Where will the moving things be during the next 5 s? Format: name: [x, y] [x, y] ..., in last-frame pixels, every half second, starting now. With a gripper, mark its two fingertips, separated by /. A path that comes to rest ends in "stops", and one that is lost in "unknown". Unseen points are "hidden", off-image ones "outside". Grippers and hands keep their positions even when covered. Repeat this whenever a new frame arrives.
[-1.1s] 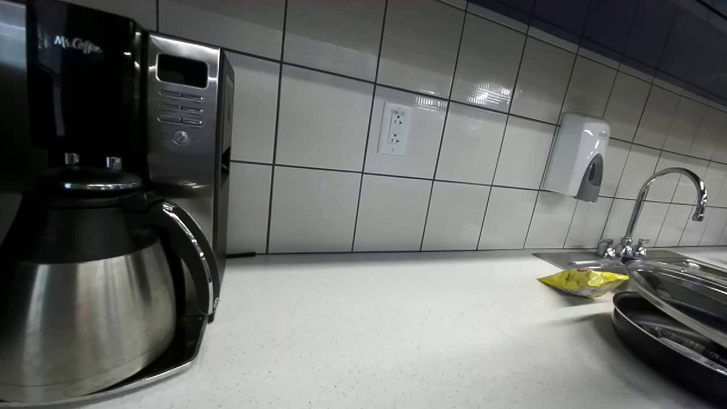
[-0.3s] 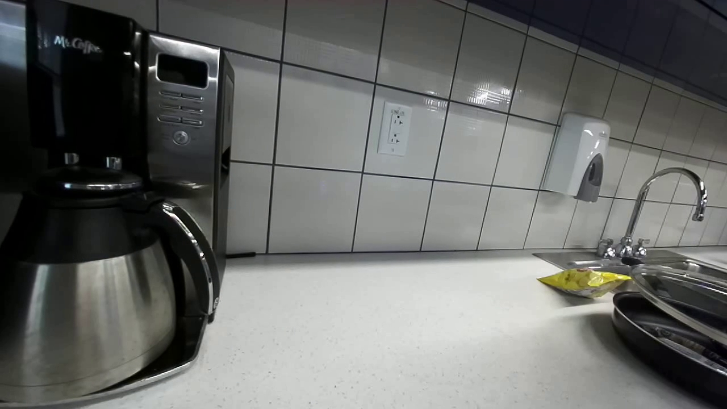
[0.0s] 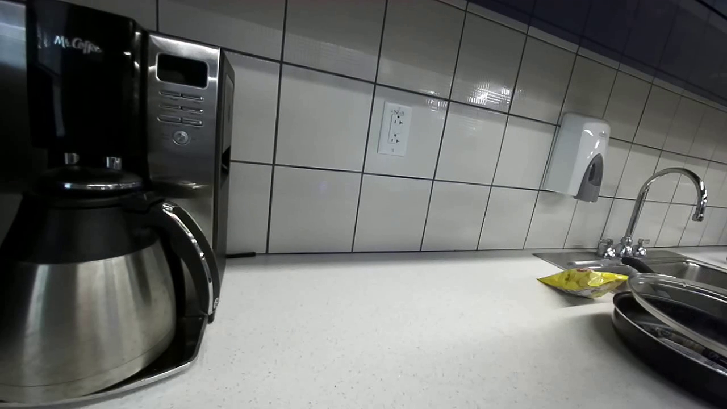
glass pan lid: [711, 317] [709, 323] [707, 328] [705, 328] [703, 328] stops
gripper: outside outside outside outside outside/[721, 304] outside/[718, 305] outside/[720, 306] outside/[716, 299] outside/[709, 271] outside/[719, 261] outside

